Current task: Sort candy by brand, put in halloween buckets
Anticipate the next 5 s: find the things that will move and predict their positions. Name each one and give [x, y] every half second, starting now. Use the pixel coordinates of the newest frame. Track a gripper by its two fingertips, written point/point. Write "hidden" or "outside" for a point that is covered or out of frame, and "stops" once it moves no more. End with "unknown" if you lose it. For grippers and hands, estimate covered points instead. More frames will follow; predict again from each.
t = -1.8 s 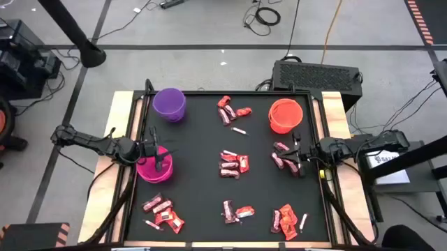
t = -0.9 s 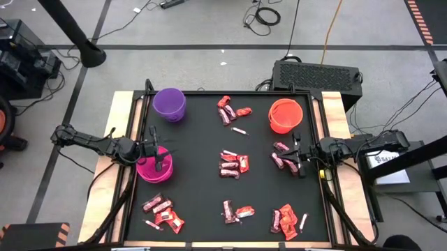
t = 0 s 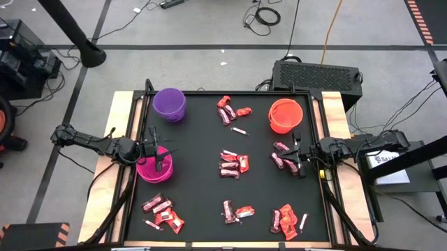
left gripper: [176, 140]/[177, 150] [176, 140]/[177, 150] [176, 140]/[177, 150] [176, 140]/[177, 150] [176, 139]/[177, 147] [182, 141]/[184, 150] [189, 144]/[192, 153] [197, 154]/[198, 163] [200, 153]/[200, 162] stops
right gripper: [277, 155]/[277, 154] [277, 155]/[277, 154] [277, 155]/[277, 154] [275, 154]/[275, 152] [278, 150]/[279, 144] [267, 151]/[268, 144] [254, 154]/[253, 145] [236, 172]/[236, 162] [232, 178]/[232, 168] stops

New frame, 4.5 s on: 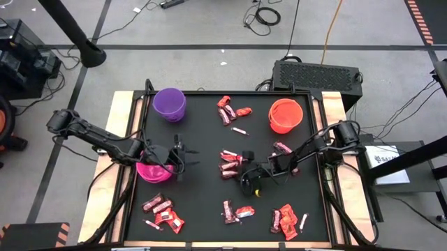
brown Hershey's candy bar: [230, 174] [232, 174] [233, 174] [235, 174] [244, 159] [261, 133] [279, 112] [279, 118] stops
left gripper: [200, 152]/[200, 162] [200, 152]/[200, 162] [200, 152]/[200, 161] [200, 151]/[200, 160] [200, 150]/[200, 159] [197, 145]/[197, 155] [195, 138]/[195, 147] [193, 137]/[194, 146] [190, 137]/[191, 146] stops
right gripper: [233, 178]/[233, 169] [234, 178]/[233, 169] [235, 177]/[234, 170] [237, 176]/[235, 170] [245, 162]/[244, 156] [261, 136]/[261, 131] [278, 116]/[278, 109] [278, 129]/[277, 121] [280, 148]/[280, 139] [283, 167]/[283, 156] [284, 167]/[285, 157]

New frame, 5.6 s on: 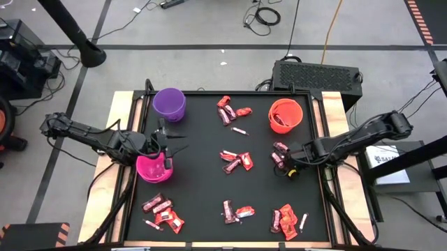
right gripper: [286, 168]/[288, 159] [286, 167]/[289, 161] [285, 161]/[288, 157] [281, 148]/[285, 143] [278, 134]/[281, 130] [278, 127]/[283, 124] [276, 122]/[282, 120] [258, 119]/[266, 118] [231, 117]/[240, 118] [223, 119]/[232, 119] [225, 119]/[234, 117]

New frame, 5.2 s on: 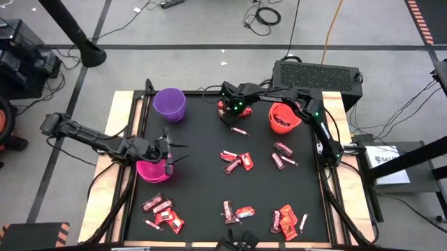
brown Hershey's candy bar: hidden hidden [249, 102] [273, 112] [281, 116] stops
left gripper: [189, 146]/[190, 155] [190, 146]/[190, 155] [190, 149]/[190, 158] [191, 152]/[190, 161] stops
right gripper: [226, 119]/[235, 116] [226, 117]/[232, 115] [247, 109]/[252, 107] [270, 120]/[276, 118] [276, 125]/[285, 123] [274, 123]/[283, 122] [258, 152]/[262, 147] [237, 190]/[236, 180] [208, 196]/[208, 185] [182, 203]/[180, 193] [172, 205]/[170, 195]

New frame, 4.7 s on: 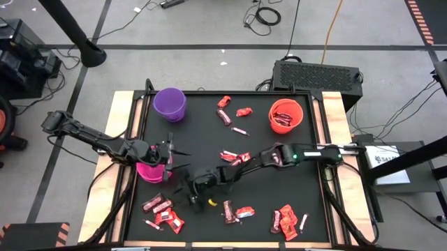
right gripper: [174, 203]/[171, 193] [172, 206]/[168, 196] [169, 209]/[166, 199] [167, 211]/[163, 201] [167, 208]/[163, 201] [167, 203]/[165, 197] [171, 199]/[169, 194] [173, 197]/[171, 192] [183, 195]/[180, 189] [177, 199]/[174, 191] [172, 202]/[169, 191]

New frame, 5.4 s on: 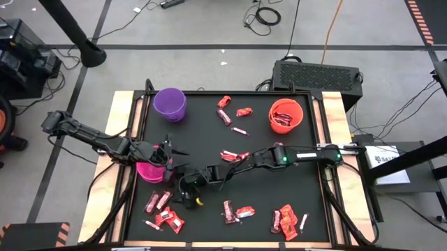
brown Hershey's candy bar: [163, 201] [163, 200] [163, 199] [163, 199] [163, 199] [163, 199] [163, 199] [162, 198] [162, 195] [168, 191] [180, 187]
left gripper: [189, 155]/[189, 164] [189, 155]/[189, 164] [189, 149]/[190, 158] [187, 143]/[188, 151] [186, 141]/[186, 149] [186, 141]/[187, 150] [186, 142]/[188, 150] stops
right gripper: [170, 202]/[167, 190] [169, 198]/[167, 190] [173, 194]/[170, 188] [186, 190]/[184, 184] [185, 192]/[182, 184] [177, 195]/[174, 185] [170, 199]/[168, 189] [166, 201]/[163, 191] [166, 197]/[163, 189] [172, 192]/[169, 187] [183, 189]/[180, 184]

